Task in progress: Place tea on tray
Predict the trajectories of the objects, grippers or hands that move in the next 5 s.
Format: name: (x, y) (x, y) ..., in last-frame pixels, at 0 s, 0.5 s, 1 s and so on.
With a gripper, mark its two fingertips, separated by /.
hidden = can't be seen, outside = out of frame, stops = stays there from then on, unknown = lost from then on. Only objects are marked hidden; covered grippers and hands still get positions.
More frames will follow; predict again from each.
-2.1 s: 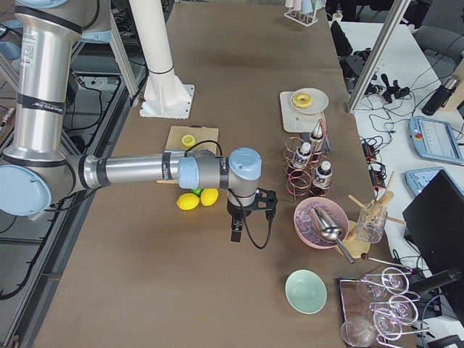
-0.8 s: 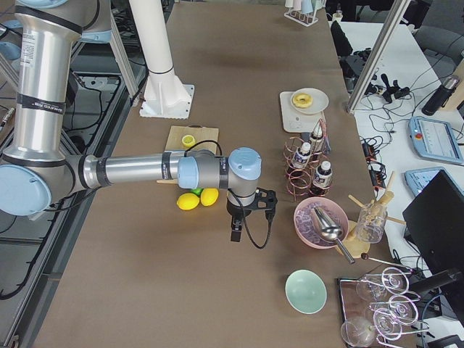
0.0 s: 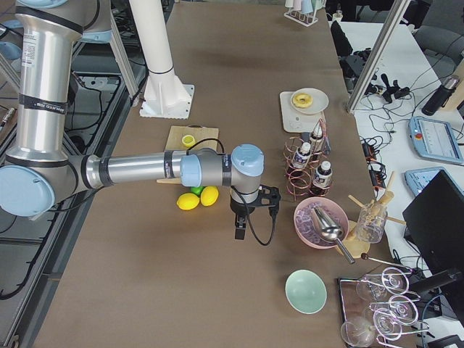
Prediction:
tea bottle with white cap: (299, 161) (299, 161) (299, 161) (299, 161) (299, 161) (299, 161) (299, 161) (299, 161) (299, 161) (302, 148) (305, 135)
robot's right gripper: (242, 213)/(240, 237) (256, 190)/(259, 212) (272, 161)/(278, 180) (286, 140)/(289, 157) (296, 140)/(299, 153) (303, 137)/(306, 149) (304, 141)/(308, 151) (306, 142)/(309, 152) (307, 143)/(309, 150) (312, 138)/(313, 144) (318, 128)/(320, 134)

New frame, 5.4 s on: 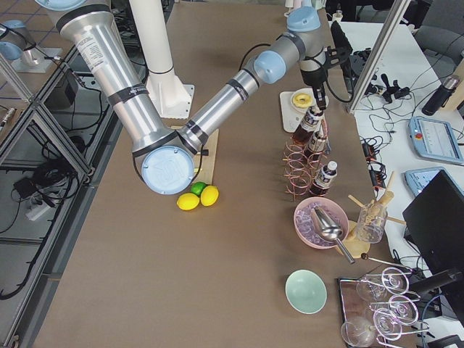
tea bottle with white cap: (307, 125) (294, 104) (281, 85) (269, 85) (257, 86) (250, 87) stops
robot's left gripper: outside outside outside outside outside outside outside outside outside outside/(269, 2) (276, 18)/(270, 22)
robot's right gripper: (321, 103)/(322, 109) (306, 77)/(307, 83) (289, 63)/(289, 68) (273, 61)/(272, 65) (258, 65)/(258, 69) (254, 69)/(254, 72) (255, 70)/(255, 74) (256, 70)/(255, 74) (257, 65)/(256, 75) (267, 72)/(267, 83) (273, 89)/(274, 102)

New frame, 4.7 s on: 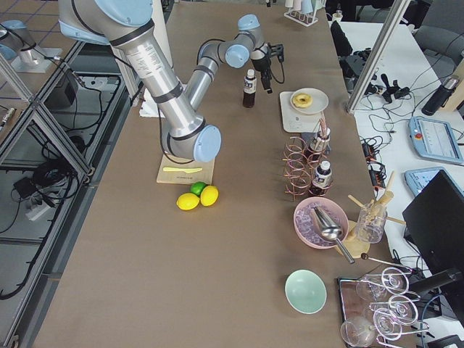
robot's left gripper: (275, 4)/(269, 8) (275, 28)/(270, 32) (265, 48)/(262, 54) (252, 61)/(249, 69) (250, 66)/(248, 75) (249, 69)/(247, 77) (249, 69)/(248, 78) (251, 68)/(250, 76) (251, 70)/(251, 78) (251, 71)/(251, 78) (253, 69)/(252, 72)
robot's right gripper: (270, 80)/(270, 92) (274, 92)/(275, 105) (272, 104)/(274, 119) (269, 122)/(272, 138) stops

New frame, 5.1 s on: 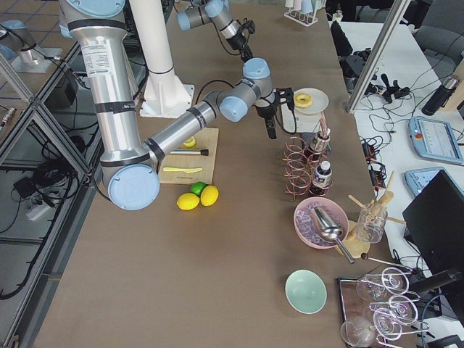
tea bottle with white cap: hidden hidden (297, 88) (308, 96) (307, 103) (305, 107) (303, 109) stops
robot's left gripper: (255, 67)/(255, 70) (276, 62)/(276, 65) (303, 67)/(304, 70) (314, 78)/(315, 82) (312, 85)/(314, 89) (308, 92)/(309, 96) (307, 92)/(307, 98) (309, 78)/(310, 90) (298, 53)/(296, 62) (286, 24)/(282, 32) outside/(277, 7)
robot's right gripper: (271, 121)/(274, 138) (269, 134)/(269, 153) (250, 172)/(250, 193) (233, 203)/(235, 224) (232, 206)/(234, 229) (232, 206)/(234, 229) (232, 206)/(234, 228) (232, 205)/(235, 228) (232, 205)/(234, 228) (231, 213)/(232, 236) (230, 220)/(229, 244)

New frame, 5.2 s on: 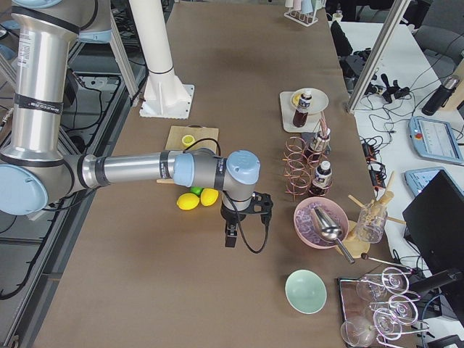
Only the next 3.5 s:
robot's left gripper: outside/(270, 3) outside/(257, 2) outside/(255, 3) outside/(253, 1) outside stops
robot's right gripper: (230, 220)/(229, 244) (232, 221)/(231, 246) (234, 223)/(234, 247) (235, 222)/(235, 246) stops

